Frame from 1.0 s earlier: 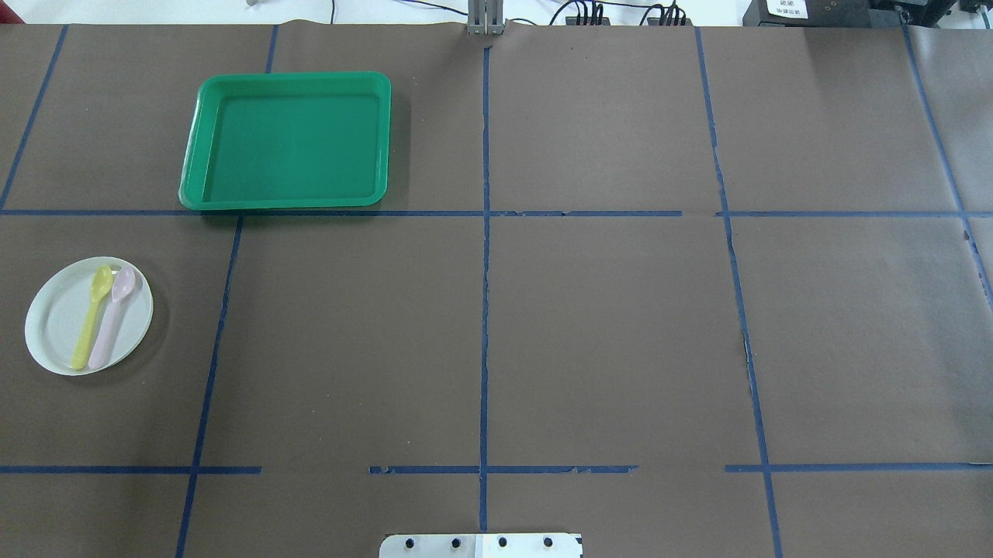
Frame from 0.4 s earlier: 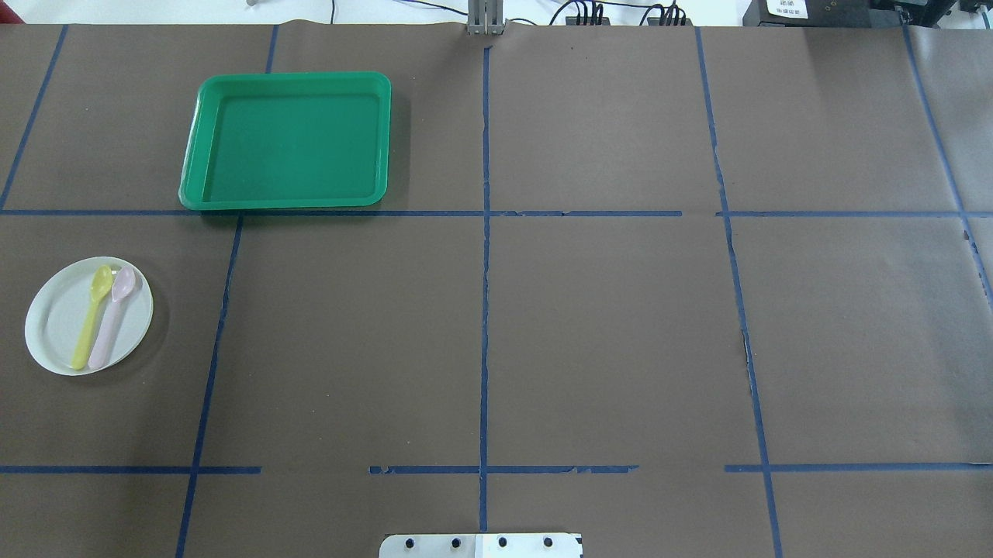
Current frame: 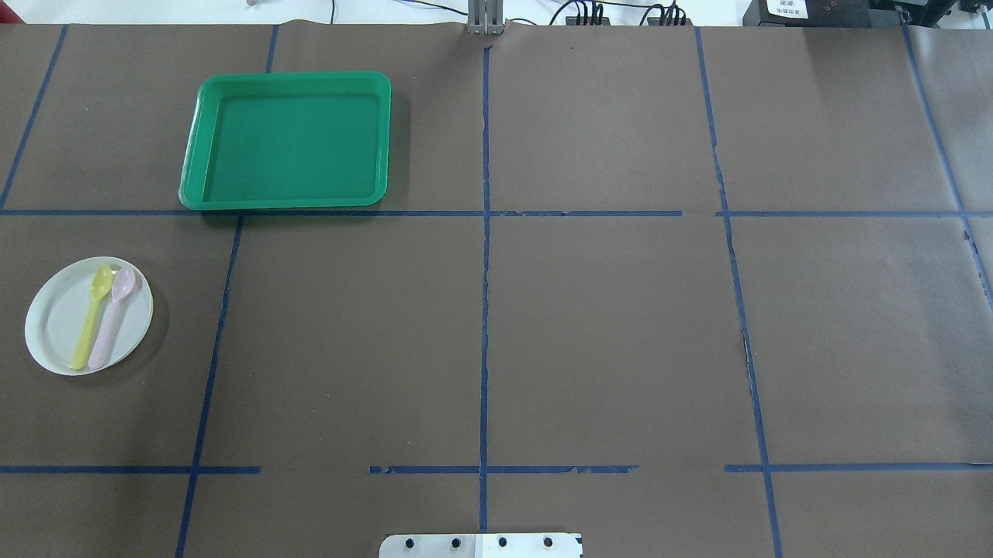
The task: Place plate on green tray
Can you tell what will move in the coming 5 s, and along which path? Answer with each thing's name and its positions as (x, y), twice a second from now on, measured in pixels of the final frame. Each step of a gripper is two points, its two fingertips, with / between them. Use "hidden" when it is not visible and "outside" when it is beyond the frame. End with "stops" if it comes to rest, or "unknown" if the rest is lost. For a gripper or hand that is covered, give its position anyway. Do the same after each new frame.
white plate: (88, 316) (88, 316) (90, 316) (92, 316) (98, 315) (113, 311) (178, 216) (256, 114) (277, 134) (284, 140) (290, 141)
yellow plastic spoon: (92, 315) (92, 315) (93, 315) (94, 315) (100, 313) (116, 310) (179, 217) (258, 114) (279, 134) (286, 140) (290, 141)
pink plastic spoon: (112, 316) (112, 316) (113, 317) (115, 317) (122, 316) (137, 313) (202, 218) (280, 116) (299, 136) (306, 141) (310, 143)
black robot gripper: outside outside outside outside (50, 306)/(47, 311) (60, 300)/(57, 306) (122, 207)/(118, 213) (200, 108)/(197, 114) (226, 127)/(222, 133) (233, 133)/(229, 139) (242, 122)/(200, 133)

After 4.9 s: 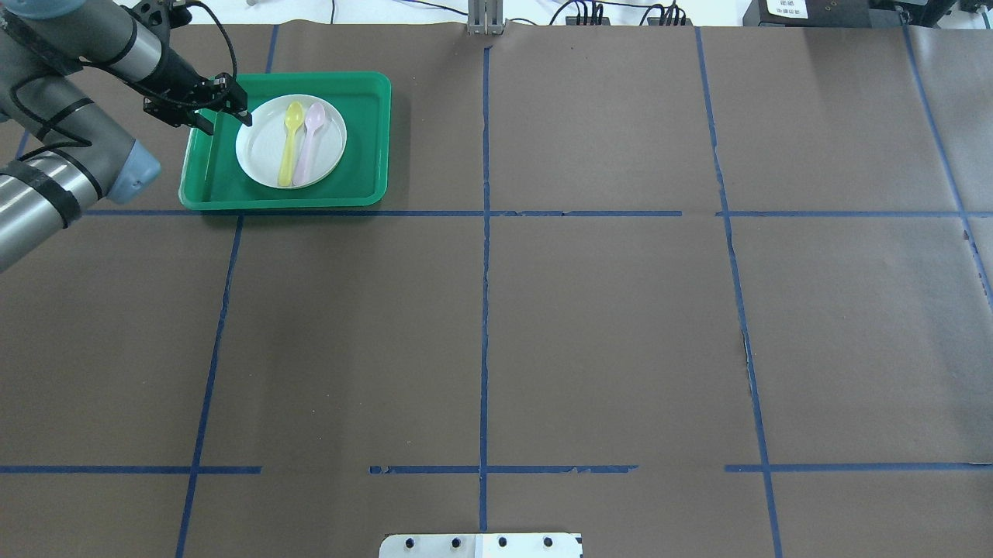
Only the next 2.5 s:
black robot gripper: (251, 121)/(213, 132) (183, 127)/(131, 141) (43, 146)/(0, 158) outside outside outside

